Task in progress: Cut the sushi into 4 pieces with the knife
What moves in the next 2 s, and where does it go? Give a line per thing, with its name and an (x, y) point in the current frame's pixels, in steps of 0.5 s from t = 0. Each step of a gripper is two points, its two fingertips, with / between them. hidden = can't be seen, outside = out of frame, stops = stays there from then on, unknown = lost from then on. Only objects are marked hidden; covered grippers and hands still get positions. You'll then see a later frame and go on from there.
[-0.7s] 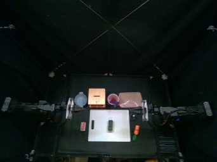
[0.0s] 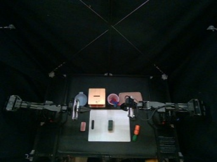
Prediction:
right gripper: (121, 109)/(120, 106) (118, 110)/(117, 103) (115, 108)/(114, 103) (113, 108)/(112, 102) (111, 108)/(110, 102)

